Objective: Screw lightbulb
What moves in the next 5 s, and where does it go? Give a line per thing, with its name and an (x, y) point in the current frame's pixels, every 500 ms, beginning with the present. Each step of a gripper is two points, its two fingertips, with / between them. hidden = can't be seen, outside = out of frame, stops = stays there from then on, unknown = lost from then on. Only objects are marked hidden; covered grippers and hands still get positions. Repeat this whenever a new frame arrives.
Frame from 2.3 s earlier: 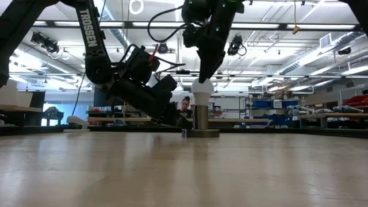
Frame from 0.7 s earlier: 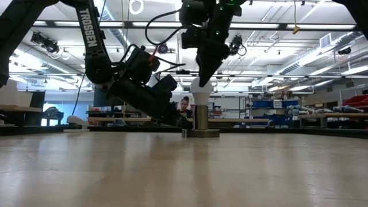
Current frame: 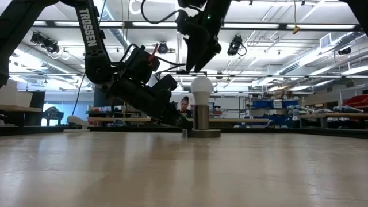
robot's right gripper: (188, 69)/(195, 72) (189, 73)/(207, 77) (194, 84)/(207, 86) (203, 86)/(199, 86) (193, 69)/(204, 72) (194, 83)/(211, 85) (200, 84)/(199, 83) (194, 68)/(198, 69) (194, 78)/(208, 80) (195, 85)/(207, 87) (203, 81)/(199, 81)

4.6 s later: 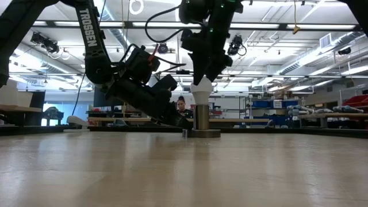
robot's right gripper: (196, 85)/(206, 87) (203, 79)/(199, 80) (199, 79)/(199, 81) (192, 75)/(207, 80) (197, 84)/(208, 87) (203, 86)/(200, 85) (198, 80)/(204, 79) (186, 72)/(198, 75) (196, 76)/(207, 77) (193, 78)/(208, 80) (197, 91)/(208, 91)

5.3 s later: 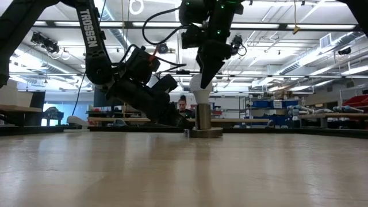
white light bulb: (201, 90) (200, 86) (219, 95) (238, 104) (227, 117) (213, 124) (205, 125) stops
robot's left gripper: (192, 128)/(192, 128) (189, 132)/(189, 132) (189, 134)/(189, 134) (188, 134)/(188, 134) (188, 134)/(188, 134) (186, 130)/(186, 130) (181, 120)/(181, 120) (180, 105)/(180, 105) (166, 76)/(166, 76) stops
robot's right gripper: (204, 89)/(201, 88) (200, 80)/(199, 81) (212, 81)/(211, 82) (242, 97)/(239, 98) (232, 108)/(229, 107) (224, 105)/(220, 105) (219, 126)/(219, 125) (218, 108)/(217, 108) (217, 79)/(217, 79) (232, 75)/(232, 76) (252, 64)/(252, 64)

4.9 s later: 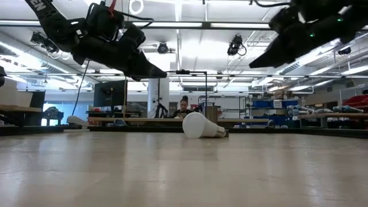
robot's left gripper: (167, 75)/(167, 75) (167, 74)/(167, 74) (167, 73)/(167, 73) (167, 76)/(167, 76) (174, 65)/(174, 65) (173, 69)/(173, 68) (173, 68)/(173, 68) (173, 67)/(173, 67) (174, 67)/(174, 67) (157, 47)/(157, 47) (130, 45)/(130, 45)
robot's right gripper: (248, 66)/(248, 66) (267, 63)/(267, 63) (277, 69)/(277, 69) (279, 60)/(279, 60) (282, 54)/(282, 54) (281, 59)/(281, 59) (279, 66)/(279, 66) stops

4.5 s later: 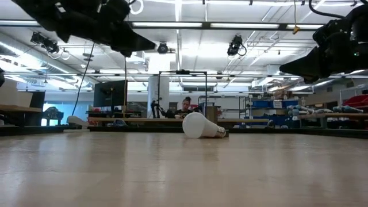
robot's left gripper: (157, 47)/(157, 47) (130, 45)/(130, 45) (113, 70)/(113, 70) (104, 67)/(104, 67) (100, 56)/(100, 56) (100, 52)/(100, 52) (100, 52)/(100, 52) stops

